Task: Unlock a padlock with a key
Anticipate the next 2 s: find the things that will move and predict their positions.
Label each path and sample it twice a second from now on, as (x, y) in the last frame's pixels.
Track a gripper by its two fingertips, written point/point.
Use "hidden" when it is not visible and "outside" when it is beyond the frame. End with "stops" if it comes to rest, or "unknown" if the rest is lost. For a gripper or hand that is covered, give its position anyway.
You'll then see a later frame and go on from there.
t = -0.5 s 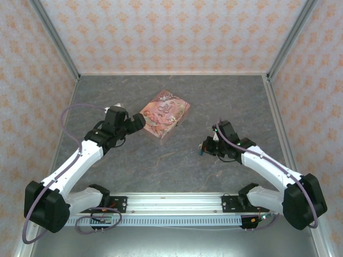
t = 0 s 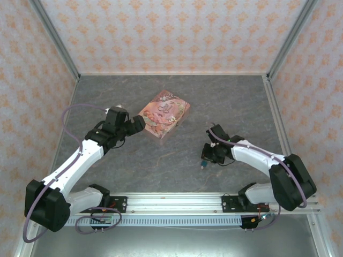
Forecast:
robot's left gripper: (126, 128)/(143, 121) (114, 120)/(133, 114) (95, 116)/(116, 110) (101, 117)/(121, 114) (105, 119)/(124, 119)
robot's right gripper: (202, 158)/(204, 158) (214, 132)/(227, 132) (231, 131)/(252, 130) (232, 125)/(251, 126) (228, 116)/(246, 116)

